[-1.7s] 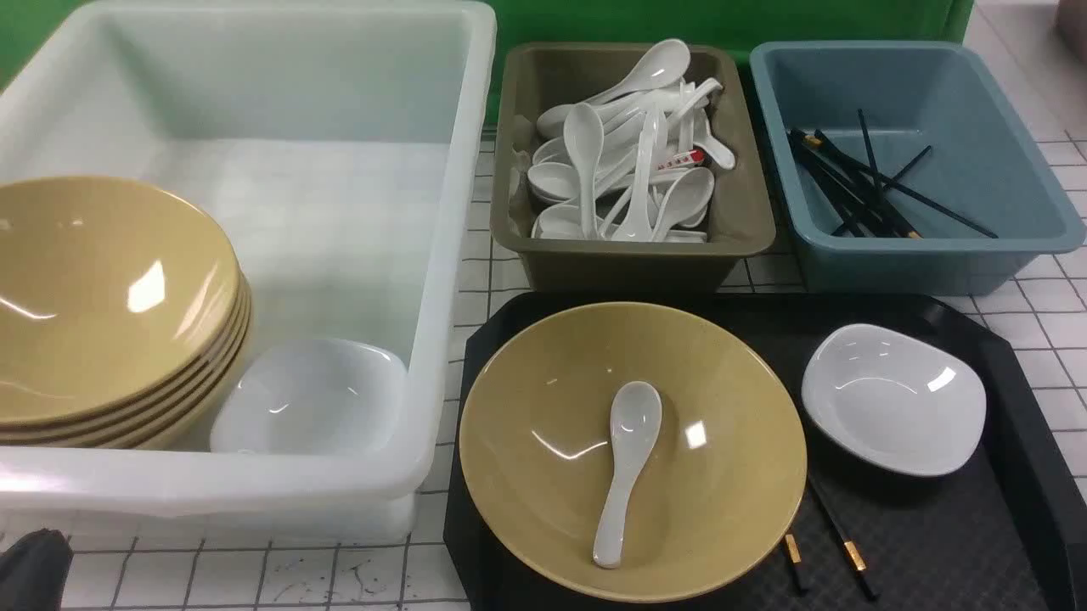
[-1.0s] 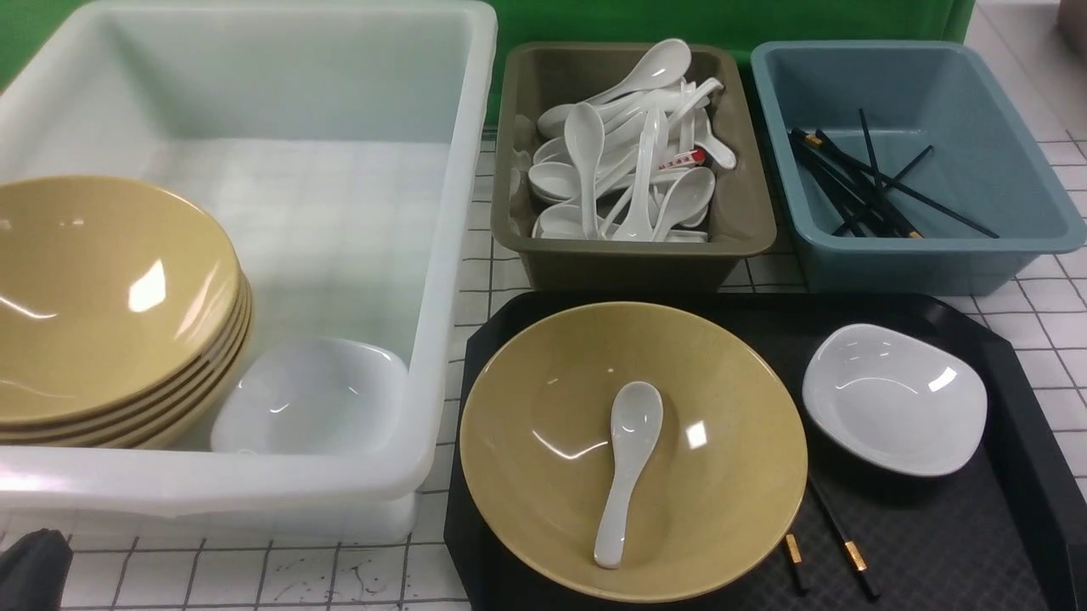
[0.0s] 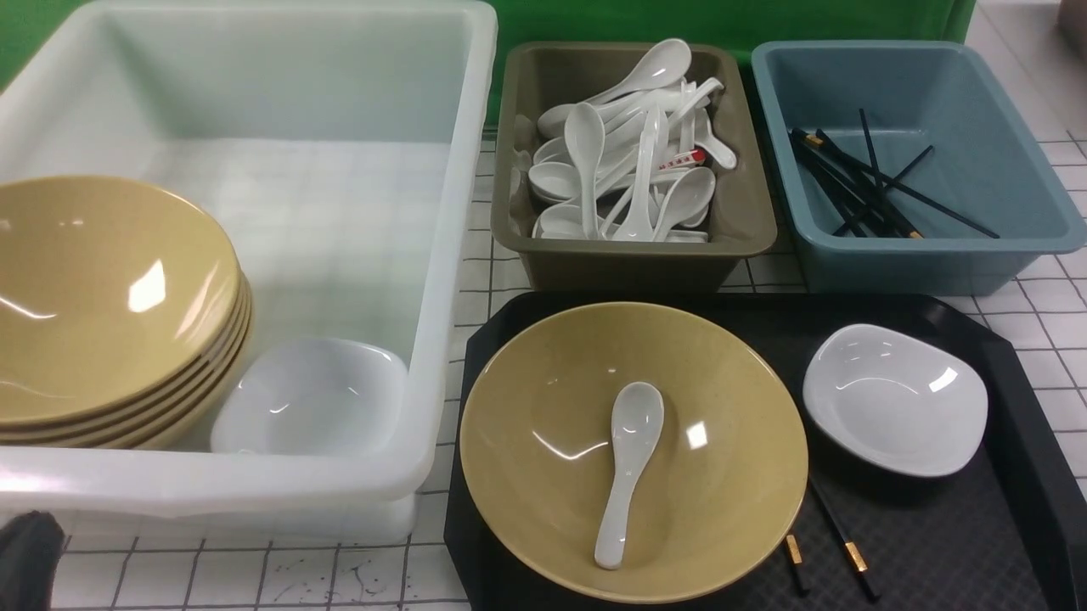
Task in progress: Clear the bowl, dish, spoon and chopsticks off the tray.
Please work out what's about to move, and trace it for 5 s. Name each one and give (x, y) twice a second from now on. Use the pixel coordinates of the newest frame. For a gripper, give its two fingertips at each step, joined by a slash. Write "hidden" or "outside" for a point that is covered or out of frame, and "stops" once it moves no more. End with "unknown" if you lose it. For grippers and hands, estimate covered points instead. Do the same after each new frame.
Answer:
white soup spoon: (627, 468) (627, 468) (627, 468) (629, 460) (634, 438) (639, 417) (651, 206) (622, 185) hidden hidden hidden
large tan bowl: (634, 451) (634, 451) (634, 451) (634, 451) (634, 451) (634, 451) (634, 451) (634, 451) (642, 456) (666, 403) (442, 250)
robot's left gripper: (43, 541)/(43, 541) outside outside (509, 313)/(510, 314) (613, 413)/(660, 454) (627, 461)/(635, 469) (658, 86)/(664, 90) (524, 181)/(584, 228) (569, 310)/(609, 362) (629, 333)/(633, 340) (459, 21)/(461, 22)
robot's right gripper: outside outside outside outside (1026, 491)/(1031, 489) (1021, 488)/(1026, 486) (1018, 482)/(1024, 479) stops

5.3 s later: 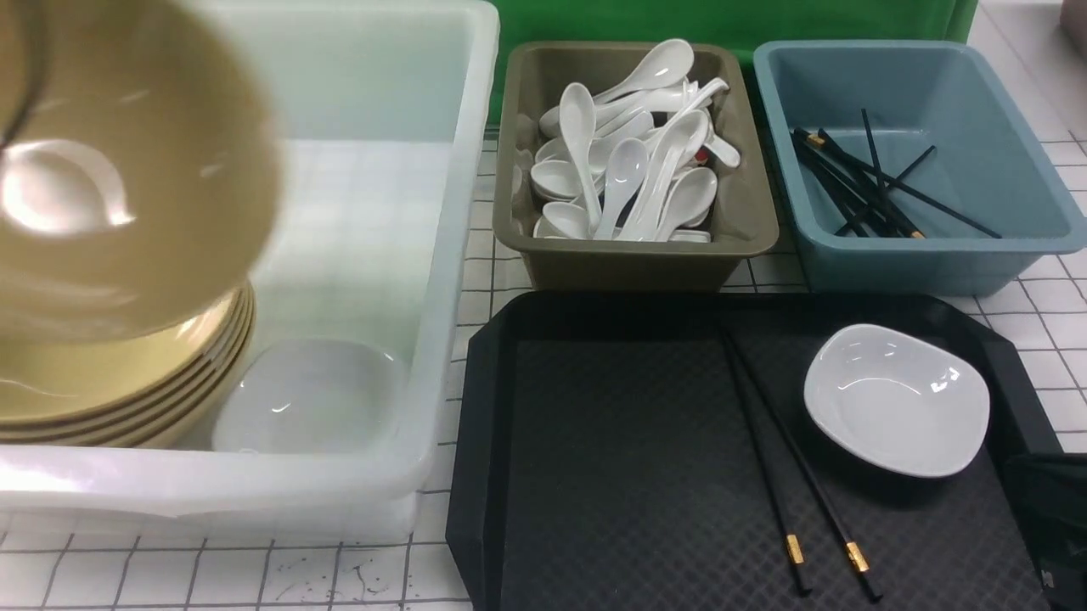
large tan bowl: (82, 156) (54, 285) (62, 285) stops
small white dish: (895, 399) (895, 399) (895, 399) (881, 386) (642, 318) (373, 312) (313, 391) stops
black chopstick with gold band: (802, 465) (802, 465) (802, 465) (802, 465) (802, 465) (802, 465) (802, 465) (802, 465) (802, 465) (851, 359) (887, 112)
black chopstick with gold band: (764, 463) (764, 463) (764, 463) (764, 463) (764, 463) (764, 463) (764, 463) (764, 463) (764, 463) (695, 504) (685, 518)
robot's left gripper: outside outside outside outside outside outside outside (104, 391)/(104, 391) (136, 421)/(136, 421) (128, 403)/(128, 403) (130, 406)/(130, 406)
robot's right gripper: (1010, 481)/(1022, 476) (981, 477)/(1013, 470) (938, 448)/(1009, 458) (911, 420)/(949, 430) (898, 207)/(909, 206) (358, 286)/(369, 280) (366, 285)/(422, 250) (792, 419)/(828, 398) (804, 512)/(830, 499) (875, 396)/(884, 390) (866, 163)/(891, 157)

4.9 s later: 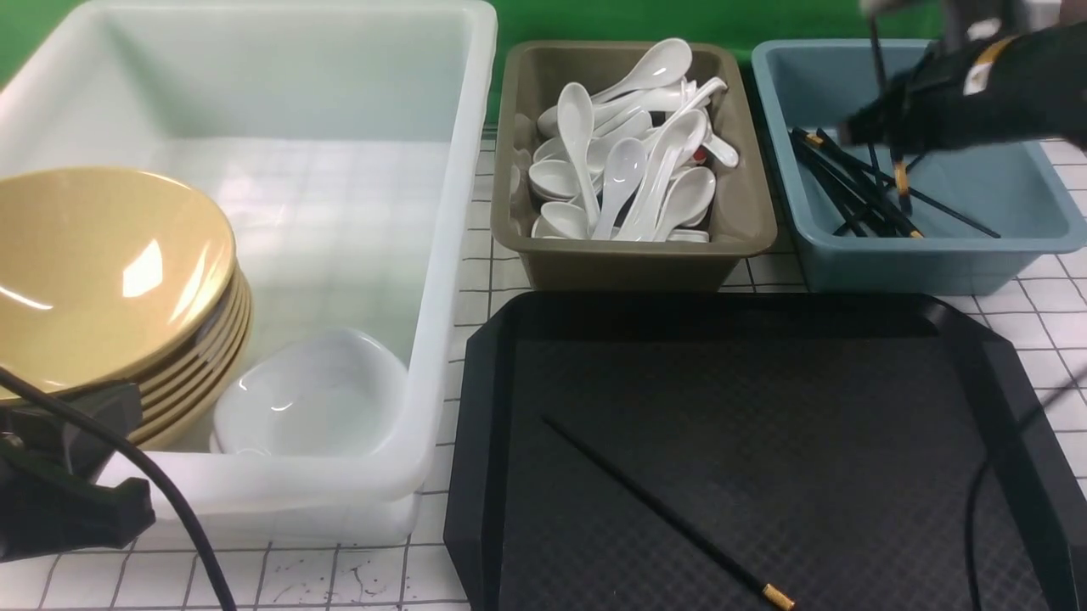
black chopstick with gold band: (887, 112) hidden hidden (858, 187) stops
black chopstick with gold band: (681, 523) (698, 497) (746, 433) (821, 272) (876, 130) (860, 186) stops
robot's left gripper: (127, 401)/(127, 401) (132, 405)/(132, 405) (133, 402)/(133, 402) (132, 400)/(132, 400) (141, 410)/(141, 410) (145, 418)/(145, 418) (145, 419)/(145, 419) (147, 419)/(147, 419) (147, 419)/(147, 419) (147, 419)/(147, 419) (70, 453)/(70, 453)
robot's right gripper: (874, 118)/(889, 114) (767, 359)/(793, 339) (738, 551)/(755, 528) (792, 247)/(801, 238) (898, 176)/(930, 176) (953, 183)/(960, 181) (973, 484)/(978, 480) outside outside stops

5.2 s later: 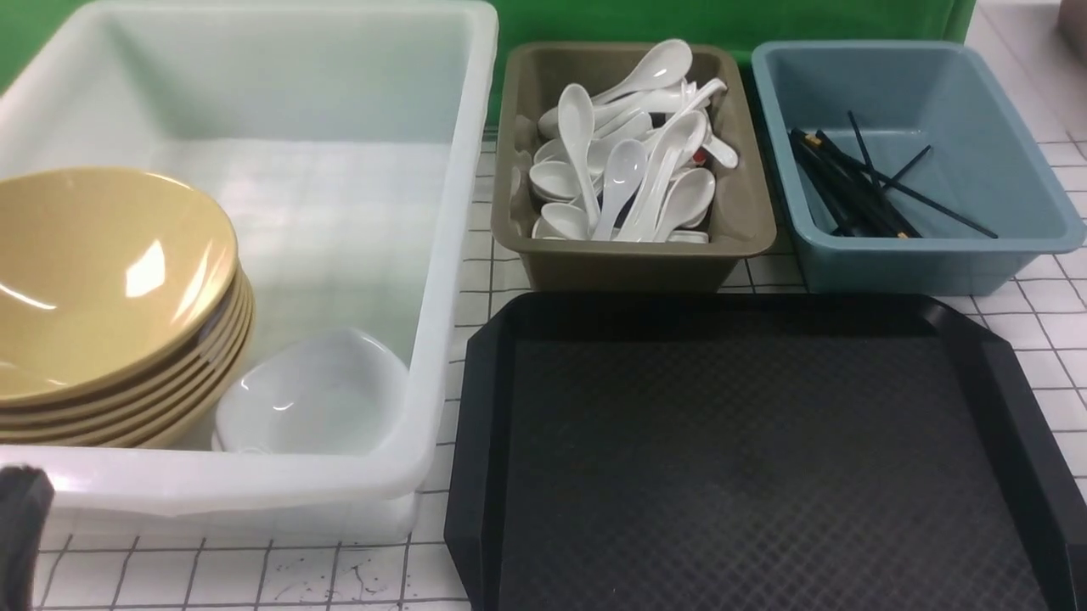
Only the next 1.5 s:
robot's left gripper: (26, 476)/(26, 476) (74, 552)/(74, 552) stops

